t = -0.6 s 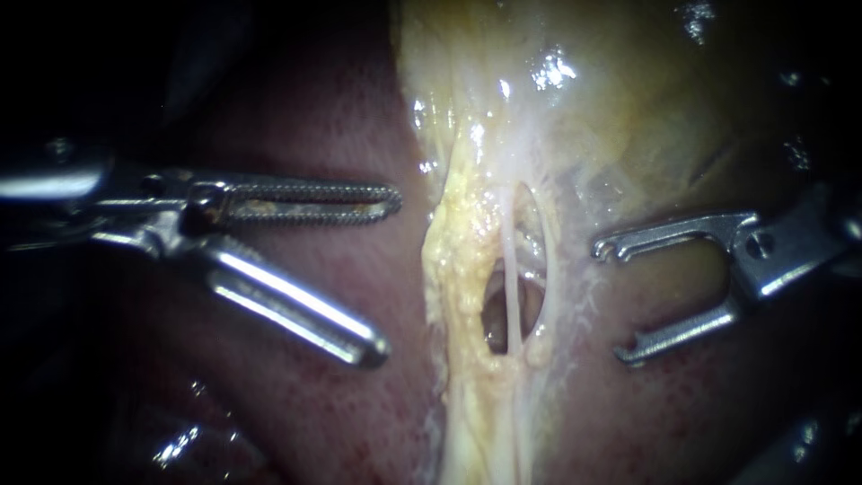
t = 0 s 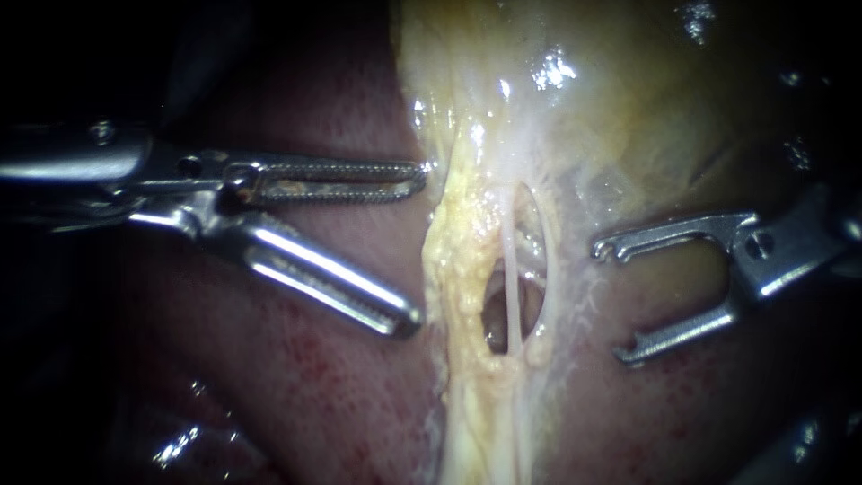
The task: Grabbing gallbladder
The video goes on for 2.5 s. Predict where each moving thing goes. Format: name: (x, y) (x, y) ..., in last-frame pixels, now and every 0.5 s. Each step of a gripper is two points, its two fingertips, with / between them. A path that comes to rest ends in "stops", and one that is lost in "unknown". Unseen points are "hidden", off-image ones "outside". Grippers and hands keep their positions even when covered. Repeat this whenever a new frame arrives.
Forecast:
left gripper: (427, 176)/(416, 325) (446, 170)/(443, 299) (463, 193)/(457, 267) (480, 216)/(471, 234) stops

